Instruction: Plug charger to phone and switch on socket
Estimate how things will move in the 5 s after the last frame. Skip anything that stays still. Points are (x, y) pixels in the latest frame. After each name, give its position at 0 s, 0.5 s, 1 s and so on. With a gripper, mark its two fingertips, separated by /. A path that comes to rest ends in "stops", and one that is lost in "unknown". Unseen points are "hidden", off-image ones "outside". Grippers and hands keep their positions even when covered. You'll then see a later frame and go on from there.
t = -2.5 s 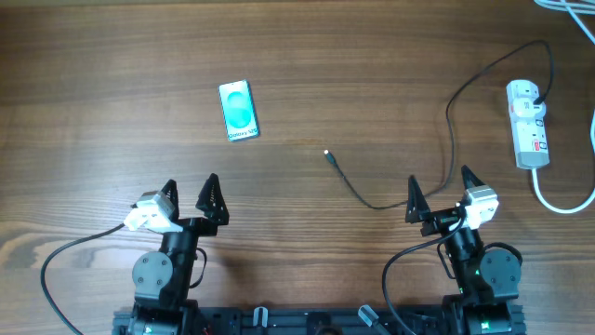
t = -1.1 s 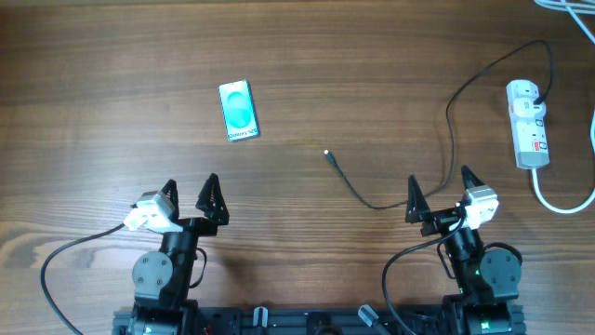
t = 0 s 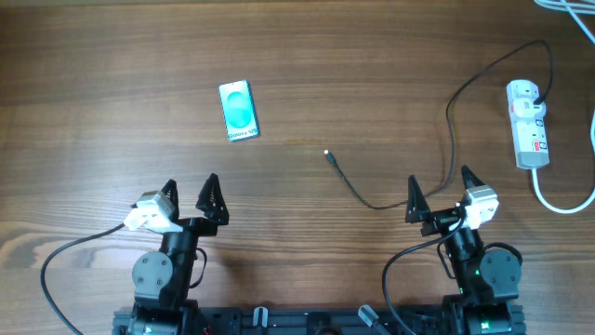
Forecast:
robot's left gripper: (173, 181)/(213, 175) (173, 181)/(213, 175) (173, 181)/(213, 175) (173, 181)/(213, 175) (173, 181)/(213, 175) (173, 181)/(213, 175) (173, 181)/(213, 175) (169, 181)/(210, 176) (142, 146)/(199, 131) (174, 135)/(223, 122) (203, 127)/(203, 127)

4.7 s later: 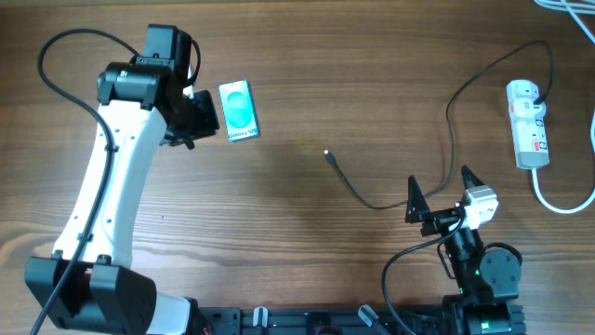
blue-screen Galaxy phone: (239, 111) (239, 111) (239, 111) (239, 111) (239, 111) (239, 111) (238, 127) (239, 138) (240, 146) (243, 150) (247, 153)
robot's left gripper: (195, 132)/(206, 129) (211, 130)/(213, 129) (214, 130)/(229, 124) (211, 131)/(252, 116) (222, 124)/(261, 111) (224, 118)/(256, 110) (226, 134)/(251, 128) (219, 158)/(259, 150) (223, 131)/(262, 121) (225, 127)/(262, 117) (221, 154)/(261, 145)

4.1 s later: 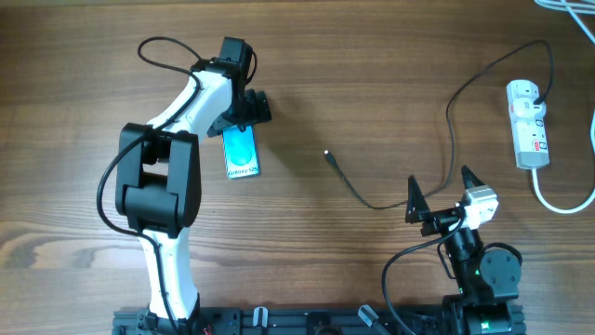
blue-screen Galaxy phone: (240, 148) (244, 151) (248, 154) (251, 156) (251, 156) (256, 157) (257, 157) (259, 156) (262, 154) (259, 146) (260, 144)
robot's left gripper: (224, 129)/(262, 119) (228, 126)/(258, 118) (223, 161)/(263, 152) (239, 160)/(278, 151) (239, 161)/(278, 150) (243, 164)/(283, 154) (243, 167)/(283, 157) (245, 168)/(282, 157) (252, 164)/(277, 155) (248, 161)/(272, 153) (247, 152)/(273, 142)

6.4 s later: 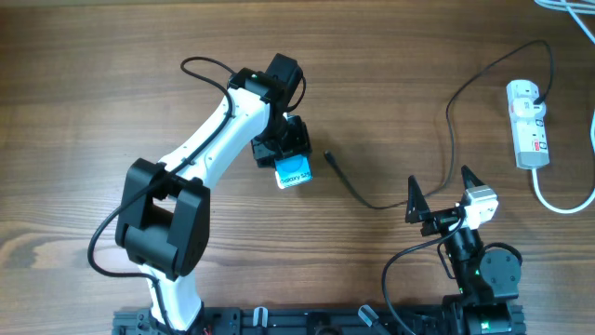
blue-screen Galaxy phone: (289, 155) (290, 154) (289, 155) (289, 155) (290, 153) (290, 153) (288, 152) (283, 149) (283, 145) (288, 141) (290, 139)
robot's left gripper: (279, 163)/(305, 156) (280, 162)/(306, 155) (279, 163)/(306, 155) (279, 163)/(305, 156) (280, 162)/(306, 154) (280, 162)/(306, 155) (280, 162)/(306, 155) (278, 161)/(305, 153) (271, 156)/(297, 147) (279, 151)/(304, 143) (282, 151)/(307, 143)
robot's right gripper: (412, 177)/(461, 168) (412, 177)/(461, 168) (412, 177)/(461, 168) (412, 177)/(461, 168) (412, 177)/(461, 168) (412, 177)/(461, 168) (412, 177)/(461, 168) (412, 177)/(461, 168) (403, 181)/(443, 169) (375, 152)/(406, 150) (310, 156)/(326, 152)

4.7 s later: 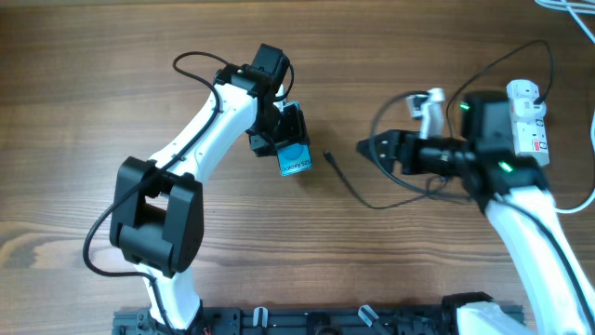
blue-screen Galaxy phone: (290, 139) (290, 139) (288, 124) (285, 106) (282, 87) (281, 77) (280, 67) (280, 53) (281, 45) (279, 43) (258, 103)
robot's left gripper: (280, 151)/(306, 143) (282, 151)/(308, 143) (282, 150)/(307, 143) (274, 150)/(313, 138) (249, 102)/(281, 88) (284, 72)/(297, 67) (292, 66)/(298, 64) (290, 51)/(296, 49) (289, 40)/(293, 37) (289, 37)/(290, 37) (258, 104)/(259, 103)
robot's right gripper: (355, 147)/(376, 148) (295, 155)/(310, 151) (294, 157)/(299, 157) (295, 154)/(296, 154) (298, 105)/(298, 105) (296, 103)/(296, 104) (297, 87)/(297, 87) (298, 75)/(298, 75) (300, 69)/(299, 69) (295, 71)/(295, 71) (295, 138)/(305, 145)

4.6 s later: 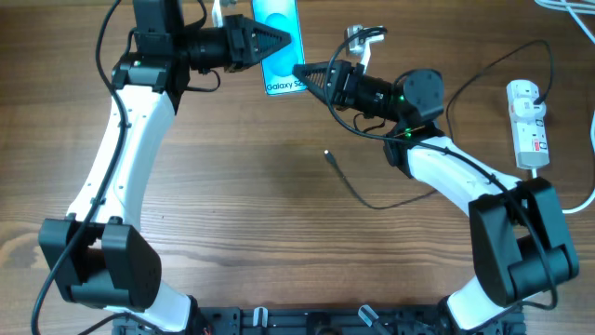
blue-screen Galaxy phone: (279, 43) (253, 118) (245, 134) (238, 136) (236, 136) (236, 136) (236, 134) (240, 118) (249, 82) (265, 55) (277, 32)
black charger cable: (450, 130) (450, 130) (450, 130) (450, 130) (454, 130) (463, 129) (464, 129) (459, 130) (450, 130) (439, 127) (436, 119)
robot's left gripper: (287, 40)/(288, 40) (254, 118)/(255, 117) (253, 135)/(254, 135) (239, 132)/(241, 131) (239, 132)/(241, 131) (239, 132)/(241, 131) (239, 132)/(241, 131) (244, 119)/(246, 119) (254, 76)/(255, 75) (275, 52)/(276, 52) (288, 26)/(288, 26)
robot's right gripper: (294, 73)/(294, 75) (300, 158)/(313, 165) (324, 182)/(349, 173) (327, 178)/(344, 167) (359, 174)/(361, 173) (362, 159)/(377, 154) (360, 158)/(366, 156) (360, 159)/(360, 159) (351, 160)/(351, 160) (324, 152)/(323, 152) (323, 128)/(323, 128)

